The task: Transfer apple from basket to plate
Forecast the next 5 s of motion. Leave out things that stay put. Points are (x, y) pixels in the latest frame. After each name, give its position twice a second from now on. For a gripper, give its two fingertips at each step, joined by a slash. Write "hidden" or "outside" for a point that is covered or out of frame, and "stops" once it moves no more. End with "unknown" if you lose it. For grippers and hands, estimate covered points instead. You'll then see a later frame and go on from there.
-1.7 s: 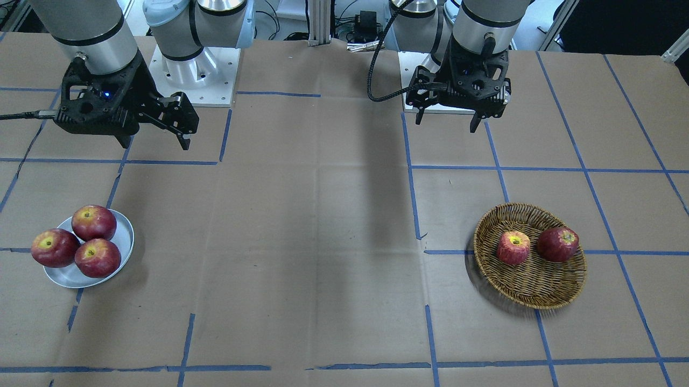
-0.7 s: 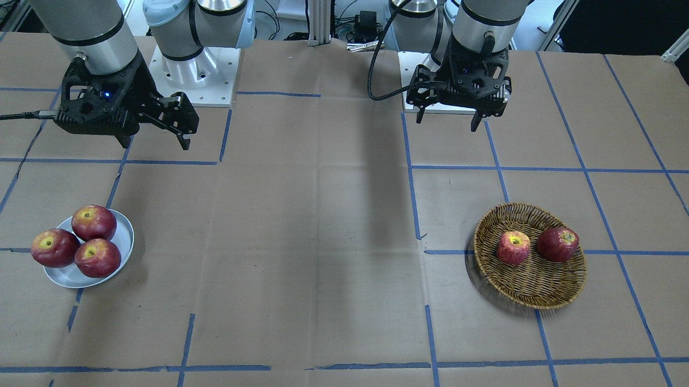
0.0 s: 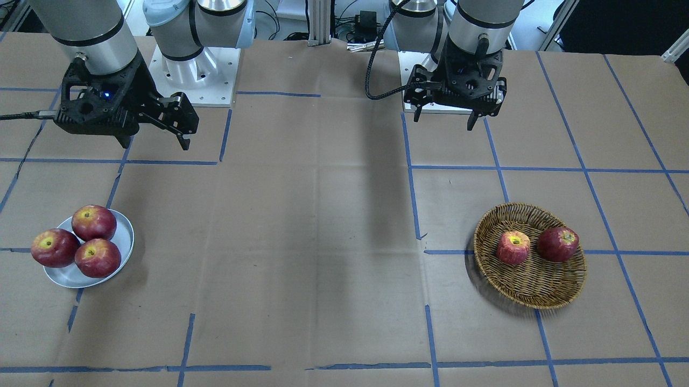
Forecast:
red-yellow apple: (514, 247) (514, 247) (514, 247) (514, 247) (514, 247) (513, 247) (503, 246) (463, 241) (424, 236) (378, 235) (309, 247)
robot's left gripper: (466, 127)/(418, 119) (462, 128)/(418, 118) (494, 176)/(454, 161) (530, 216)/(493, 199) (536, 242)/(499, 224) (530, 252)/(495, 235) (521, 252)/(493, 237) (515, 251)/(494, 240) (474, 242)/(451, 231) (389, 235)/(366, 227) (326, 250)/(305, 242)

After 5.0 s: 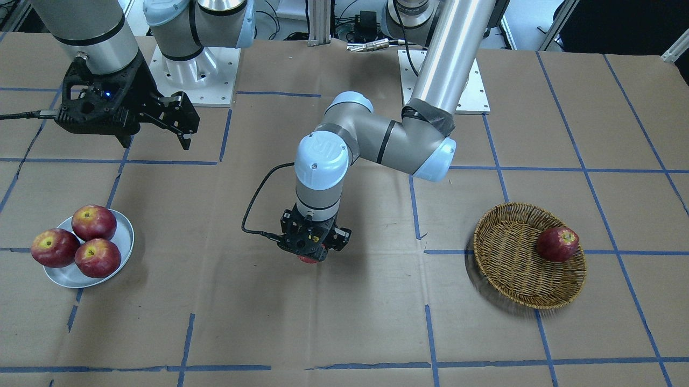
robot's left gripper: (328, 249)/(306, 242) (322, 252)/(301, 245) (327, 253)/(298, 243) (331, 252)/(293, 239) (372, 228)/(330, 212) (461, 174)/(414, 156) (484, 120)/(434, 106) (481, 124)/(431, 113) stops
robot's right gripper: (186, 146)/(132, 144) (186, 146)/(132, 144) (187, 146)/(132, 144) (186, 146)/(132, 144) (186, 146)/(132, 145) (187, 147)/(132, 145) (228, 168)/(175, 167) (310, 200)/(262, 198) (331, 227)/(289, 224) (330, 242)/(291, 240) (330, 253)/(294, 251)

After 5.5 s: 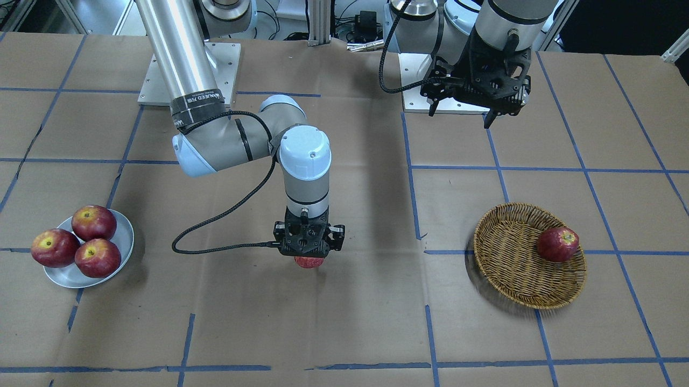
red-yellow apple: (309, 252) (223, 239) (137, 226) (86, 230) (51, 236) (56, 234) (60, 232) (64, 233) stops
robot's right gripper: (323, 254)/(298, 252) (282, 232)/(256, 231) (169, 225)/(140, 226) (80, 225)/(50, 230) (79, 234)/(51, 240) (87, 232)/(61, 238) (84, 231)/(55, 237) (72, 223)/(22, 231) (96, 186)/(42, 193) (171, 133)/(119, 134) (196, 123)/(144, 123)

